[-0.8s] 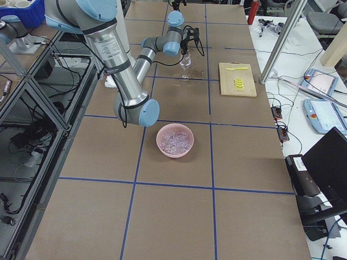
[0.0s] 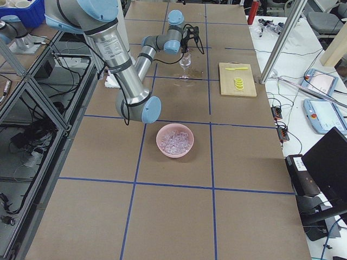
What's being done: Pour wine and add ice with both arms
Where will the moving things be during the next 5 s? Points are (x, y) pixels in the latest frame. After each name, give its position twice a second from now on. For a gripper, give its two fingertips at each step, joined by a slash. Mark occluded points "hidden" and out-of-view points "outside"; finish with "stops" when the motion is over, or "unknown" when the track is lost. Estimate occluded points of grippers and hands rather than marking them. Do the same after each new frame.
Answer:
robot's left gripper: outside/(184, 5) outside/(185, 3) outside/(190, 1) outside outside outside outside outside outside outside outside
robot's right gripper: (186, 49)/(186, 52) (186, 44)/(186, 55) (186, 43)/(185, 55) (191, 50)/(190, 62) (198, 68)/(200, 78) (200, 97)/(206, 108) (201, 130)/(209, 145) (203, 150)/(210, 168) (202, 166)/(208, 185) (203, 169)/(208, 189) (203, 170)/(206, 190)

